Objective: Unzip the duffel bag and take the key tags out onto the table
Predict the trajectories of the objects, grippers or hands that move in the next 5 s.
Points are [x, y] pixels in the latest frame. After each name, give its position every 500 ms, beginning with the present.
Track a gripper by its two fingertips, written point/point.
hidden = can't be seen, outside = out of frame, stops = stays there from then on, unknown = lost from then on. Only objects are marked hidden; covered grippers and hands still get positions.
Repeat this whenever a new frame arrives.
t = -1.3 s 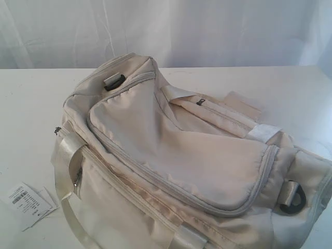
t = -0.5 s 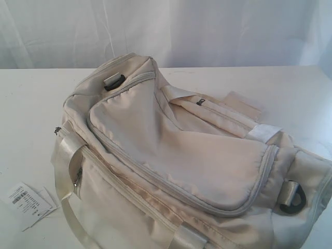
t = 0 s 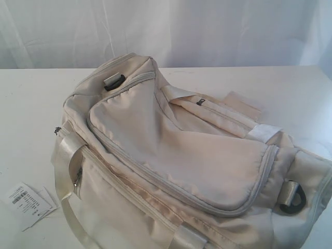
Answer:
beige duffel bag: [179, 166] [179, 166] [179, 166] [179, 166] [179, 166] [179, 166] [178, 166] [175, 166] [159, 163] [141, 162] [138, 167]
robot's left gripper: outside outside outside outside outside [92, 65]/[101, 67] [101, 79]/[116, 80] [101, 88]/[103, 88] [75, 80]/[78, 80] [20, 100]/[24, 99] [10, 125]/[14, 124]
robot's right gripper: outside outside outside outside outside [303, 161]/[314, 162] [297, 178]/outside [302, 185]/outside [285, 170]/[289, 170] [270, 124]/[272, 124] [263, 111]/[265, 112]

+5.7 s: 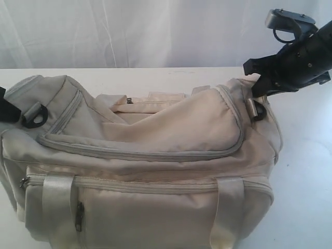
robot's left gripper: [16, 117]/[20, 116] [21, 85]/[42, 74] [44, 87]/[62, 80] [50, 94]/[69, 88] [51, 92]/[70, 85] [51, 92]/[70, 85] [51, 92]/[70, 85] [52, 91]/[70, 84] [51, 91]/[70, 84] [53, 89]/[71, 81] [135, 65]/[156, 61]
robot's right gripper: [252, 93]/[255, 94] [205, 46]/[233, 50] [194, 91]/[219, 96] [189, 96]/[197, 98] [191, 55]/[192, 55] [191, 41]/[191, 41] [184, 44]/[204, 47] [221, 81]/[245, 82] [201, 95]/[211, 99] [206, 81]/[206, 81] [224, 64]/[227, 65]

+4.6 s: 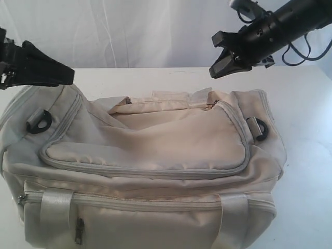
beige duffel bag: [142, 167] [142, 167] [142, 167] [143, 164] [144, 160] stops
robot's left gripper: [61, 86]/[78, 79] [152, 71]/[172, 64] [196, 100]/[215, 94] [208, 59]/[210, 59] [208, 55]/[210, 55] [208, 55]/[209, 55] [207, 55]/[209, 55] [204, 56]/[206, 56] stops
robot's right gripper: [209, 76]/[209, 76] [231, 67]/[234, 68] [246, 73]/[250, 74] [242, 73]/[246, 73] [206, 68]/[227, 76] [208, 70]/[211, 71] [215, 57]/[215, 57] [218, 48]/[218, 48] [226, 70]/[226, 70] [235, 87]/[235, 87] [243, 110]/[244, 110]

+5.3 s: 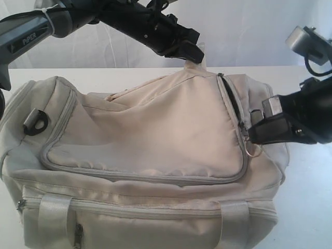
robot's left gripper: [204, 56]/[206, 56] [204, 56]/[206, 55] [204, 55]/[206, 55] [205, 55]/[207, 55] [204, 57]/[206, 56] [196, 50]/[213, 46] [179, 51]/[198, 50] [156, 67]/[175, 68] [156, 162]/[169, 174] [216, 175]/[230, 207] [211, 179]/[223, 209]
robot's right gripper: [249, 140]/[250, 140] [256, 197]/[257, 197] [245, 218]/[245, 218] [235, 221]/[236, 221] [228, 228]/[228, 228] [222, 246]/[240, 240] [248, 144]/[272, 142] [240, 122]/[263, 121] [224, 137]/[246, 138] [222, 144]/[236, 146] [223, 144]/[236, 145]

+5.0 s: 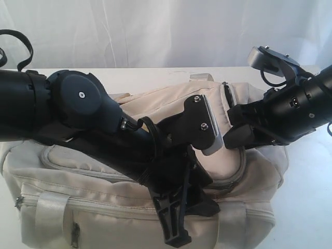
robot's left gripper: [210, 179]/[223, 210] [211, 178]/[221, 201] [209, 162]/[219, 186] [210, 183]/[217, 208] [219, 175]/[226, 196] [205, 179]/[210, 200] [214, 178]/[220, 199] [219, 183]/[224, 199] [219, 172]/[220, 176] [190, 175]/[191, 179] [135, 176]/[136, 180]
robot's right gripper: [223, 144]/[236, 145] [223, 143]/[236, 145] [223, 143]/[236, 145] [223, 143]/[236, 145] [223, 143]/[236, 144] [223, 143]/[236, 144] [223, 143]/[236, 144] [223, 143]/[236, 144] [223, 142]/[236, 144] [230, 141]/[232, 141] [231, 141]/[232, 141]

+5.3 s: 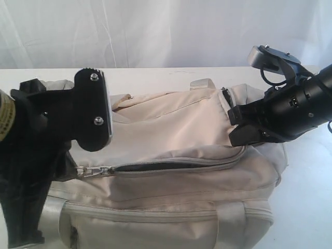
robot's left gripper: [73, 165]/[74, 170] [1, 164]/[3, 168] outside [1, 164]/[4, 168] [2, 161]/[5, 164] outside/[3, 172] outside outside [3, 104]/[7, 107] [16, 113]/[20, 115] [53, 110]/[55, 111]
robot's right gripper: [231, 141]/[233, 141] [232, 141]/[233, 142] [226, 137]/[240, 135] [207, 98]/[228, 84] [100, 153]/[116, 116] [72, 187]/[85, 149] [80, 182]/[82, 179] [80, 186]/[82, 183] [82, 189]/[83, 186] [84, 196]/[86, 192] [88, 202]/[89, 198]

